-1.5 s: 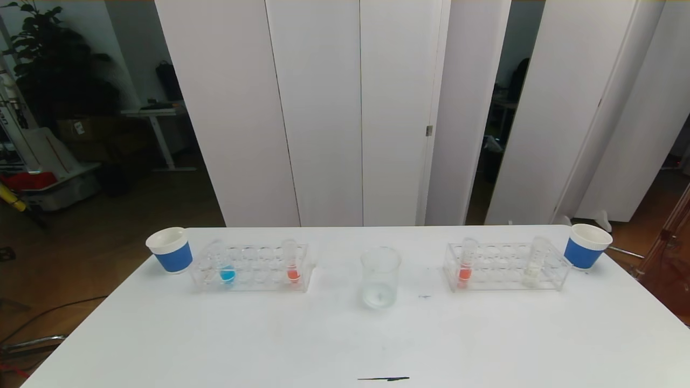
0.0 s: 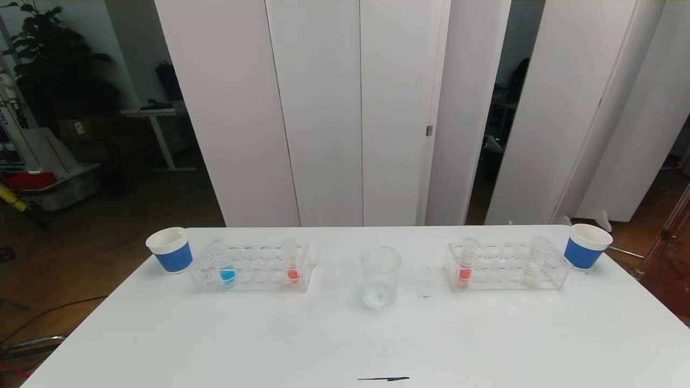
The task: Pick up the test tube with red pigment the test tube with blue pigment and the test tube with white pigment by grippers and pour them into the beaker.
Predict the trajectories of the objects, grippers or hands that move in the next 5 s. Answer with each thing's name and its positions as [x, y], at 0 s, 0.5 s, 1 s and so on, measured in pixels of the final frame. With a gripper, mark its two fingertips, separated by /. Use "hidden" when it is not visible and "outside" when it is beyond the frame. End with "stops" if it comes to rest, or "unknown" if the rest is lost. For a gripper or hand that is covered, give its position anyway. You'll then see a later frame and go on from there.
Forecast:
right gripper: outside outside outside [609, 187]/[659, 189] [517, 245]/[568, 240] [466, 274]/[517, 266] [456, 260]/[500, 254] [457, 254]/[490, 251] [458, 248]/[480, 248] stops

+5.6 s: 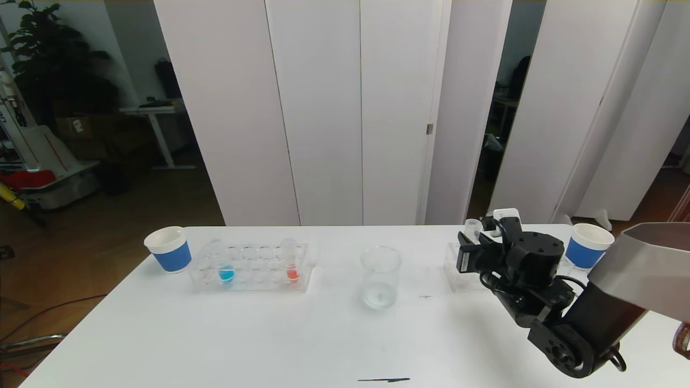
test tube with red pigment: [469, 245] [459, 207] [437, 181] [416, 176] [405, 183] [407, 181] [403, 186] [396, 194] [396, 198] [403, 201] [401, 194]
right gripper: [459, 234]/[481, 234] [448, 198]/[470, 197] [425, 174]/[447, 170] [402, 172]/[424, 163] [391, 186]/[407, 170] [396, 188]/[403, 169] [392, 195]/[396, 175] [390, 201]/[388, 181] [391, 210]/[387, 190] [399, 213]/[394, 193] [397, 206]/[391, 188]

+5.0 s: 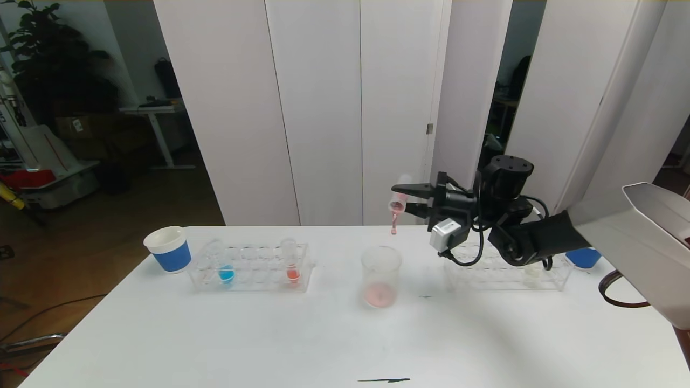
test tube with red pigment: [401, 194] [400, 191] [402, 185] [422, 164] [458, 142] [491, 154] [562, 151] [606, 171] [630, 193] [605, 216] [595, 227]
right gripper: [397, 206]/[391, 188] [397, 203]/[391, 186] [399, 196]/[393, 179] [413, 170]/[416, 153] [443, 138]/[463, 127] [479, 145]/[503, 143] [551, 140]/[576, 143] [597, 158]/[622, 162] [623, 179]/[647, 185] [600, 203]/[622, 209] [588, 212]/[610, 217]

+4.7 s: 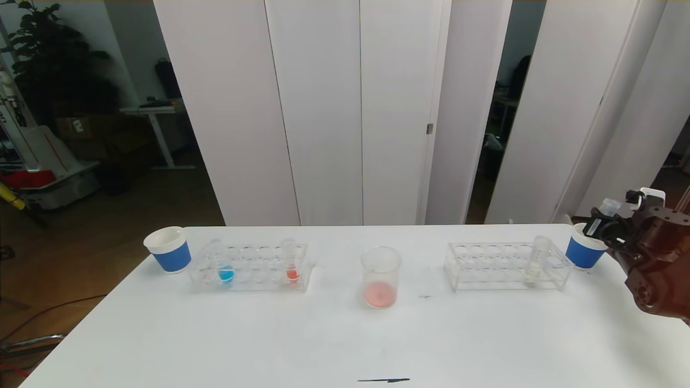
test tube with red pigment: [598, 223] [591, 231] [593, 235] [595, 239] stops
right gripper: [593, 210]/[613, 216] [583, 214]/[607, 219] [593, 195]/[630, 201] [604, 175]/[655, 181] [615, 154]/[679, 162] [675, 169]/[689, 178] outside outside outside outside outside

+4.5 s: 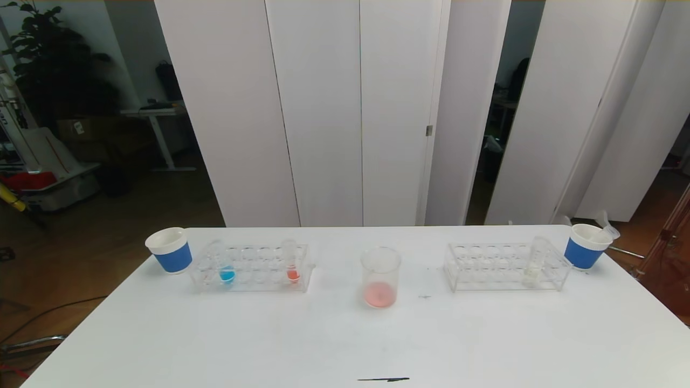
left gripper: outside outside outside outside [133, 198]/[46, 199] [189, 226]/[118, 226] [224, 247]/[165, 248] [237, 257]/[185, 262] [238, 250]/[191, 257] [235, 247]/[199, 254] [231, 248]/[207, 252]

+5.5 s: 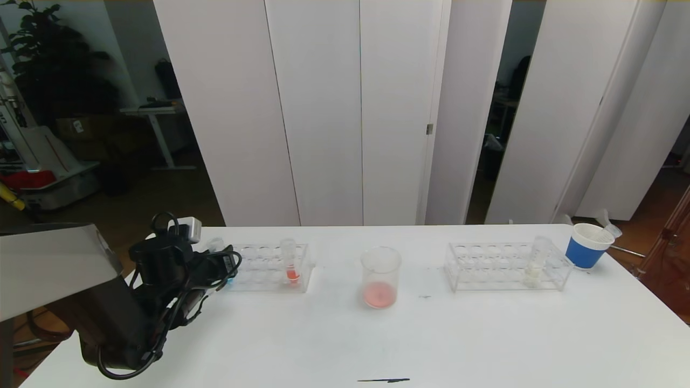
test tube with blue pigment: [222, 262] [216, 248] [207, 212] [222, 176] [270, 165] [319, 186] [333, 197] [347, 208] [356, 214] [361, 215] [364, 213]
left gripper: [231, 248]/[209, 252] [224, 234]/[202, 239] [218, 200]/[192, 207] [236, 162]/[205, 166] [286, 152]/[253, 150] [337, 185]/[313, 170] [349, 200]/[333, 184] [361, 215]/[353, 196] [368, 221]/[365, 201] [371, 225]/[372, 203] [371, 227]/[376, 204]

